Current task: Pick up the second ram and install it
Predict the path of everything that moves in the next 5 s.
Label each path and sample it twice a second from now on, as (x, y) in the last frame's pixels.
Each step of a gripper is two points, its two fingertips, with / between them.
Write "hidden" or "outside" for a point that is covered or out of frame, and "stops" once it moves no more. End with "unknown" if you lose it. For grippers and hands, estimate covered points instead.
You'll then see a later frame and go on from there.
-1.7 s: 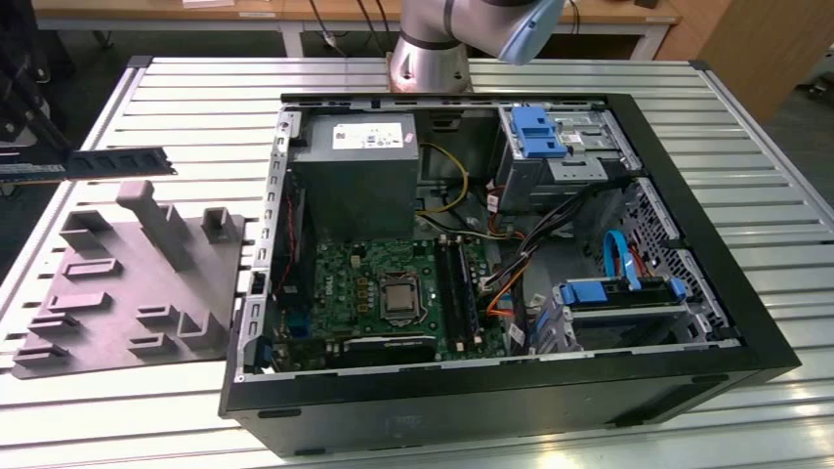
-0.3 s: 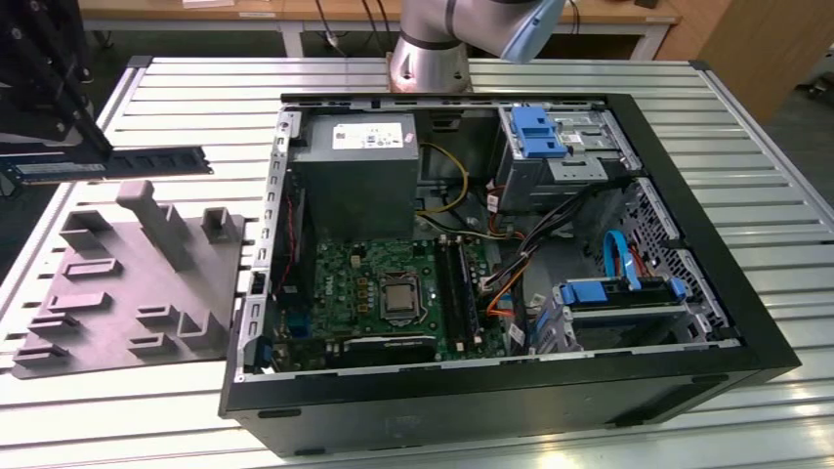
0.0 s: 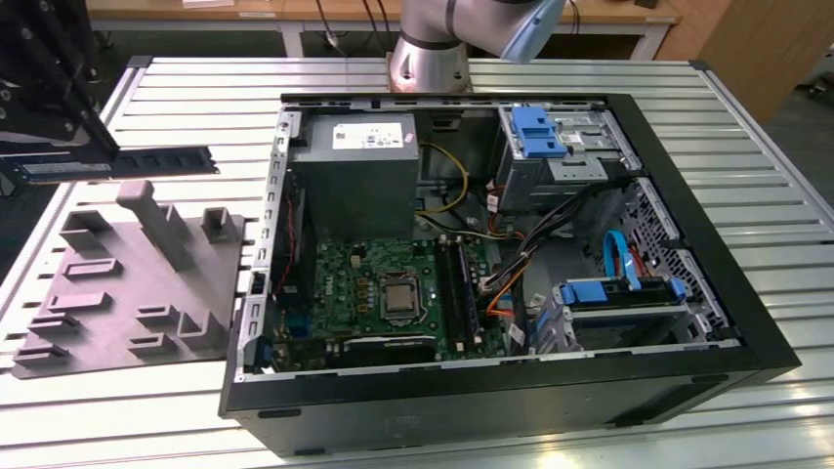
blue RAM stick: (111, 164) (127, 163) (147, 163) (171, 163) (194, 162) (217, 162) (241, 161) (264, 160) (290, 162) (318, 167) (348, 173)
gripper: (108, 175)/(107, 176) (125, 174)/(124, 176) (149, 173)/(149, 175) (164, 172)/(164, 174) (181, 172)/(180, 173) (202, 171)/(202, 172) (226, 170)/(226, 172) (254, 169)/(254, 171) (282, 169)/(282, 171) (312, 174)/(312, 176) (342, 181)/(342, 183)

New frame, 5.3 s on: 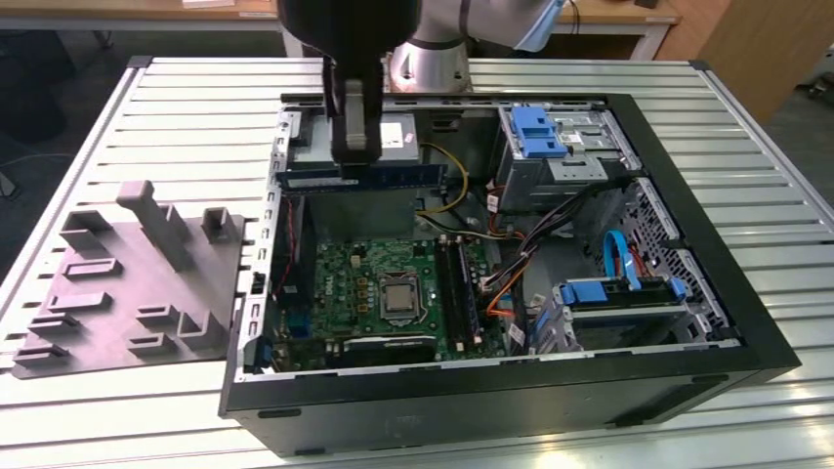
blue RAM stick: (361, 179) (369, 184) (369, 186) (370, 189) (371, 190) (373, 190) (374, 191) stops
gripper: (356, 185)/(356, 187) (364, 190)/(364, 191) (365, 191)/(365, 193) (365, 194)/(365, 196) (365, 194)/(365, 196) (365, 195)/(365, 197) (368, 196)/(368, 197) stops

